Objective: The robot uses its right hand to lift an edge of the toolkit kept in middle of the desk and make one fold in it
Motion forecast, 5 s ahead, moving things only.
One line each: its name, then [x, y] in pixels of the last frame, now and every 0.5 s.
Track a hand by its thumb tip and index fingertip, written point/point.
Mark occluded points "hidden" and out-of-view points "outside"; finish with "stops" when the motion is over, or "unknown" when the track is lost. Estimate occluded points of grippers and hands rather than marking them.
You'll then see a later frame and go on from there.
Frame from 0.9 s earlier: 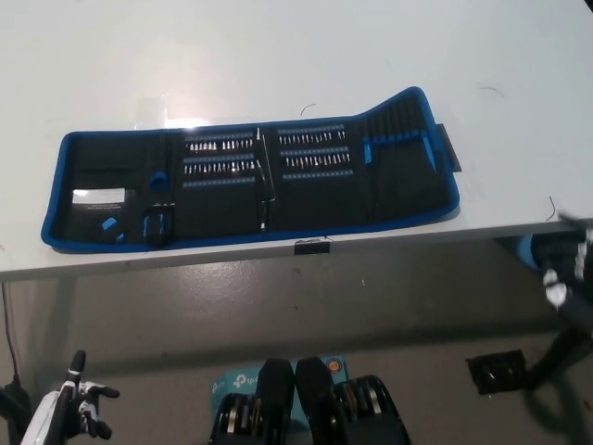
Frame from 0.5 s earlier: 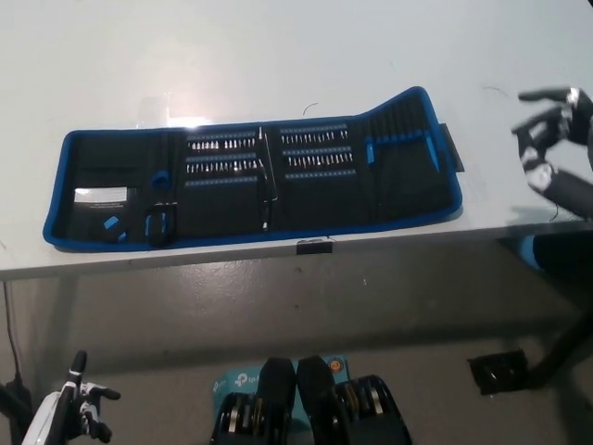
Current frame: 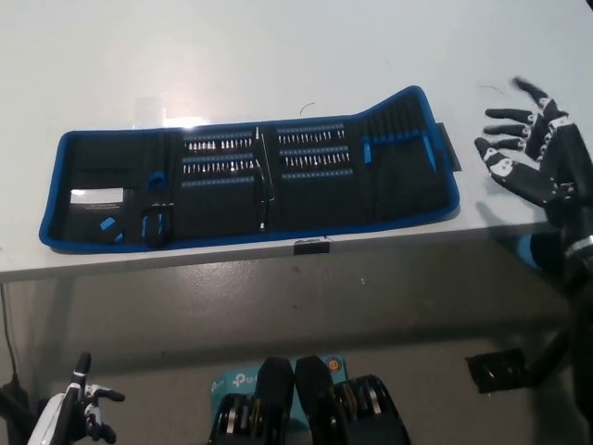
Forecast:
black toolkit case with blue trim: [254, 180] [254, 180] [254, 180] [254, 180] [254, 180] [254, 180] [238, 181] [234, 184] [225, 184] [207, 182] [201, 183]
left hand: [123, 398]/[86, 354] [126, 401]/[88, 358] [127, 400]/[89, 358] [132, 393]/[93, 354] [136, 379]/[97, 339] [138, 381]/[100, 339] [144, 383]/[107, 340] [147, 380]/[113, 336] [151, 382]/[119, 339] [156, 387]/[126, 343] [164, 374]/[134, 329]
right hand: [478, 141]/[515, 81] [481, 151]/[542, 120] [460, 158]/[522, 150] [433, 163]/[494, 157] [426, 175]/[487, 166] [427, 177]/[483, 167] [431, 174]/[433, 161] [428, 181]/[431, 171] [412, 179]/[418, 172] [332, 160]/[335, 150] [304, 192]/[302, 181]

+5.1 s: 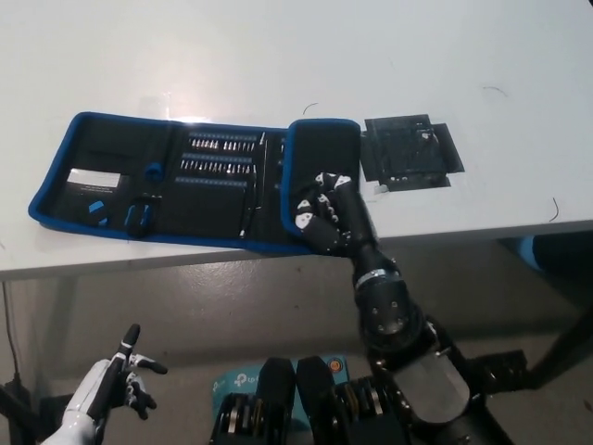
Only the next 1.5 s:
left hand: [166, 371]/[136, 325] [166, 369]/[137, 324] [167, 372]/[137, 328] [167, 384]/[138, 337]
right hand: [302, 201]/[299, 190] [300, 218]/[312, 159] [309, 215]/[323, 153] [368, 185]/[391, 117]

